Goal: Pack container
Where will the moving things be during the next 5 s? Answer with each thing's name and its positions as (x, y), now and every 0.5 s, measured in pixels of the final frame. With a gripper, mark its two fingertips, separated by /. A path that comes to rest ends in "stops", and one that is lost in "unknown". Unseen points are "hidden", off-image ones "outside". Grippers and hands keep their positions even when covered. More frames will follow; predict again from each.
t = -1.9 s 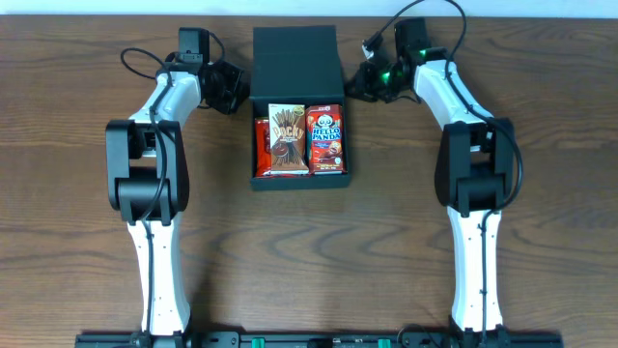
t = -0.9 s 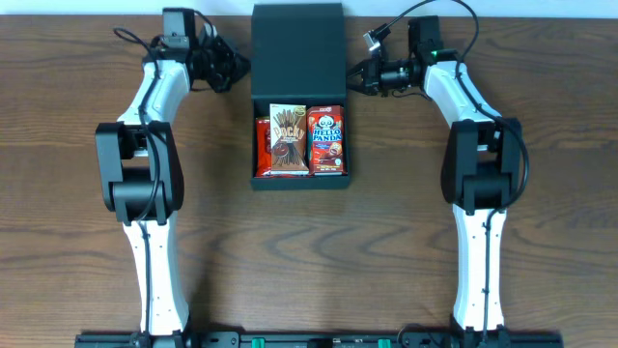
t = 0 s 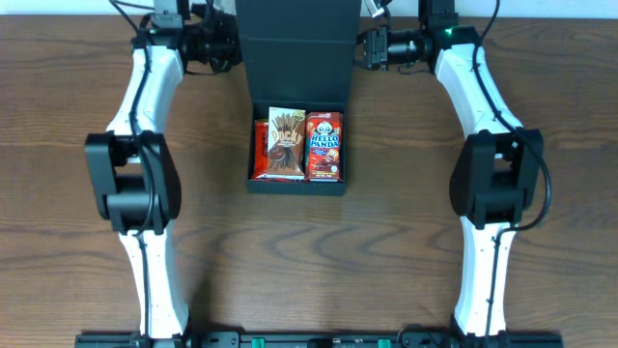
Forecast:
dark green hinged box: (297, 94) (296, 128) (296, 154) stops
robot's left gripper: (262, 41)/(262, 41) (257, 47)/(258, 47) (258, 70)/(258, 70) (256, 83)/(256, 83) (274, 130)/(274, 131) (281, 146)/(282, 146) (292, 155)/(292, 155) (300, 161)/(300, 161) (300, 161)/(300, 161) (298, 161)/(298, 161) (267, 91)/(268, 91)
robot's right gripper: (334, 52)/(334, 52) (320, 59)/(320, 59) (354, 62)/(354, 62) (404, 63)/(404, 63) (373, 131)/(373, 131) (324, 198)/(324, 198) (330, 209)/(330, 209) (332, 204)/(332, 204) (320, 202)/(320, 202) (320, 203)/(320, 203) (376, 151)/(376, 151)

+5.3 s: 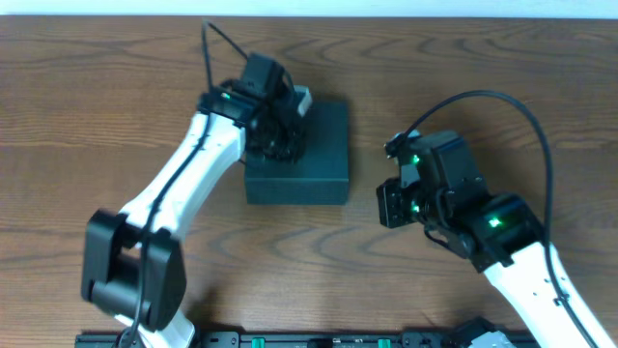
robot's left gripper: (302, 152)/(302, 153) (304, 169)/(305, 169) (304, 169)/(305, 169) (304, 169)/(305, 169) (300, 176)/(301, 176) (250, 196)/(251, 196) (195, 265)/(244, 277) (190, 274)/(240, 284) (137, 243)/(194, 243) (146, 235)/(196, 230) (155, 239)/(202, 234)
robot's right gripper: (378, 192)/(378, 192) (332, 213)/(332, 213) (315, 210)/(315, 210) (319, 198)/(319, 198) (346, 196)/(346, 196) (395, 234)/(395, 234) (376, 249)/(415, 231) stops

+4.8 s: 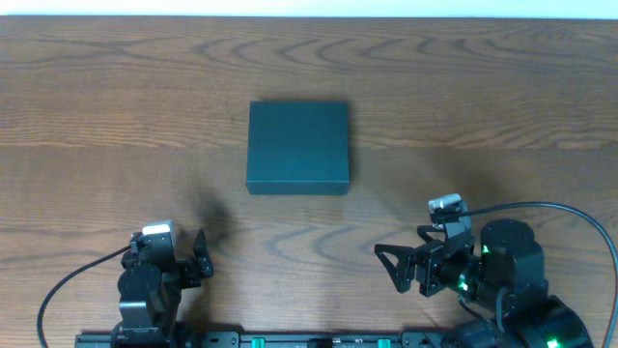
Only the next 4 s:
robot's right gripper: (377, 248)/(416, 231) (377, 248)/(416, 231) (377, 248)/(416, 231) (377, 248)/(417, 231) (417, 229)/(470, 212) (409, 238)/(458, 223) (401, 244)/(448, 227) stops

